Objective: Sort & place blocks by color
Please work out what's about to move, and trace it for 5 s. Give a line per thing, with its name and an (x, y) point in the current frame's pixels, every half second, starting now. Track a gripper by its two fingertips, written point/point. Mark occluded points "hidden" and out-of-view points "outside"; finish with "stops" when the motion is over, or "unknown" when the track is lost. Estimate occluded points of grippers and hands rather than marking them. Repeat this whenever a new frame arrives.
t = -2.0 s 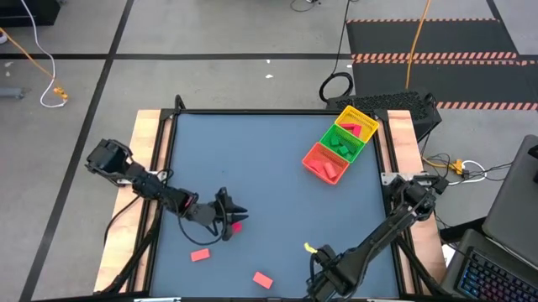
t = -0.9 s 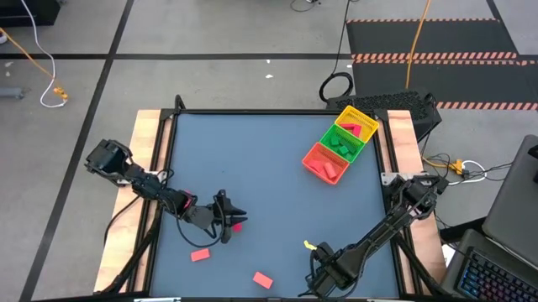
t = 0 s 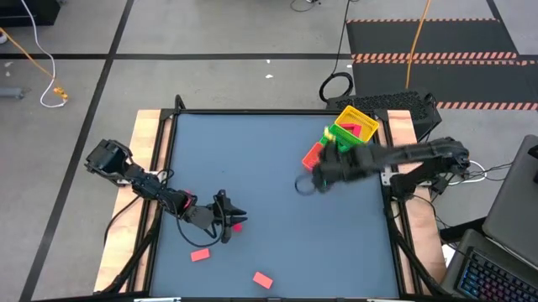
pink block: (236, 226) (236, 226) (236, 226) (236, 226) (236, 226) (236, 226) (236, 226) hidden hidden hidden (273, 179)
robot's left gripper: (246, 214)/(247, 219) (242, 211)/(243, 216) (254, 194)/(255, 199) (252, 189)/(253, 193) (252, 202)/(253, 207) (239, 216)/(238, 223) (235, 219)/(238, 237) (234, 221)/(238, 236) (239, 224)/(241, 232) (249, 212)/(251, 219) (275, 176)/(276, 183)
robot's right gripper: (329, 169)/(335, 165) (334, 144)/(339, 140) (342, 154)/(347, 150) (343, 147)/(348, 143) (335, 143)/(343, 134) (320, 139)/(328, 129) (314, 147)/(320, 136) (313, 150)/(320, 139) (313, 150)/(320, 139) (309, 152)/(314, 140) (300, 165)/(298, 149)

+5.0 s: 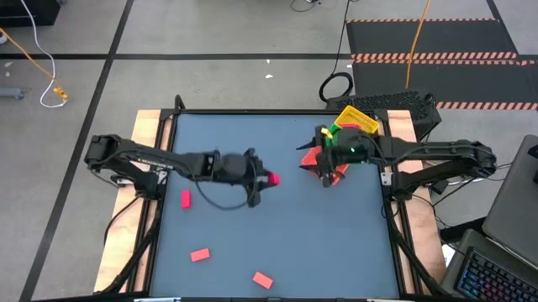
pink block: (273, 179) (287, 159) (293, 154) (293, 154) (298, 163) (299, 156) (324, 121) (336, 125) (348, 129) (357, 132) hidden
robot's left gripper: (275, 176)/(276, 183) (288, 156)/(288, 163) (294, 152)/(293, 158) (295, 152)/(294, 159) (298, 159)/(298, 165) (297, 155)/(297, 163) (273, 154)/(273, 167) (260, 159)/(261, 167) (256, 168)/(258, 173) (254, 173)/(256, 179) (259, 172)/(260, 177)
robot's right gripper: (300, 165)/(298, 149) (297, 164)/(302, 150) (294, 166)/(299, 152) (294, 165)/(298, 152) (291, 166)/(294, 156) (294, 152)/(297, 146) (318, 120)/(323, 115) (344, 113)/(350, 109) (352, 116)/(358, 113) (352, 116)/(362, 112) (314, 125)/(319, 117)

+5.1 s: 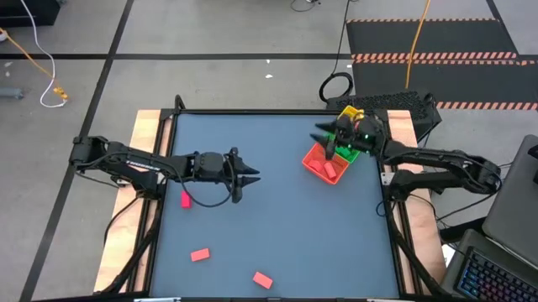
robot's left gripper: (259, 173)/(260, 179) (250, 171)/(251, 176) (214, 178)/(217, 181) (196, 189)/(200, 192) (217, 182)/(221, 187) (211, 166)/(225, 171) (199, 176)/(210, 187) (176, 193)/(193, 199) (180, 199)/(197, 202) (182, 200)/(197, 202) (195, 198)/(201, 199)
robot's right gripper: (310, 133)/(315, 124) (287, 170)/(289, 161) (274, 177)/(276, 169) (272, 192)/(275, 183) (271, 178)/(275, 168) (277, 155)/(283, 140) (279, 169)/(284, 154) stops

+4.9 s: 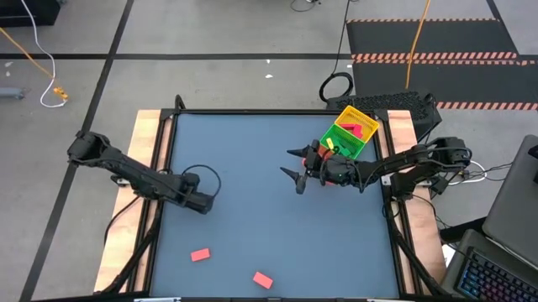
pink block: hidden (245, 179) (269, 181) (272, 175) (274, 171) (275, 171) (275, 171) (275, 171) (291, 135) (323, 110) hidden
robot's left gripper: (191, 199)/(198, 201) (244, 178)/(248, 182) (270, 179)/(272, 183) (276, 171)/(276, 175) (276, 169)/(277, 174) (276, 168)/(277, 173) (276, 168)/(277, 173) (273, 164)/(275, 171) (262, 160)/(264, 170) (260, 179)/(262, 191) (257, 186)/(259, 199)
robot's right gripper: (280, 167)/(287, 152) (279, 175)/(282, 157) (280, 187)/(283, 167) (277, 189)/(281, 166) (272, 184)/(277, 162) (266, 181)/(271, 160) (266, 177)/(271, 161) (267, 177)/(273, 161) (280, 143)/(291, 130) (319, 105)/(333, 99) (340, 110)/(354, 106)

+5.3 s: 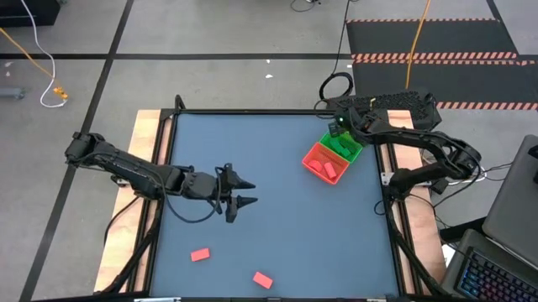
salmon-red block: (200, 255) (200, 255) (200, 255) (200, 255) (200, 255) (200, 255) hidden hidden (262, 180) (273, 178) (290, 175)
robot's left gripper: (256, 187)/(258, 200) (255, 187)/(257, 200) (250, 201)/(251, 215) (236, 216)/(237, 229) (215, 231)/(218, 244) (199, 246)/(202, 259) (198, 247)/(201, 260) (200, 249)/(202, 256) (241, 206)/(243, 213) (285, 164)/(286, 170) (301, 170)/(301, 178)
robot's right gripper: (340, 120)/(354, 116) (343, 122)/(359, 118) (331, 123)/(347, 116) (285, 151)/(293, 135) (282, 190)/(286, 170) (285, 205)/(288, 184) (285, 203)/(289, 183) (287, 204)/(291, 183) (287, 204)/(291, 184) (300, 172)/(311, 152) (291, 180)/(298, 159)

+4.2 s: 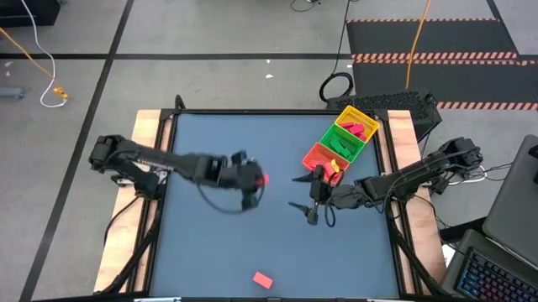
salmon-red block: (262, 180) (280, 176) (297, 173) (302, 172) (304, 171) (303, 171) (300, 170) (300, 172) (302, 174) stops
robot's left gripper: (261, 179)/(262, 186) (296, 168)/(296, 175) (302, 169)/(301, 177) (302, 171)/(301, 178) (303, 170)/(303, 178) (303, 170)/(303, 177) (297, 162)/(298, 169) (300, 172)/(299, 180) stops
robot's right gripper: (288, 201)/(292, 180) (300, 169)/(312, 150) (288, 182)/(294, 164) (290, 180)/(294, 164) (292, 176)/(297, 160) (292, 179)/(296, 162) (296, 182)/(299, 164) (304, 178)/(308, 161) (308, 176)/(310, 160) (303, 181)/(305, 165) (299, 180)/(301, 164)

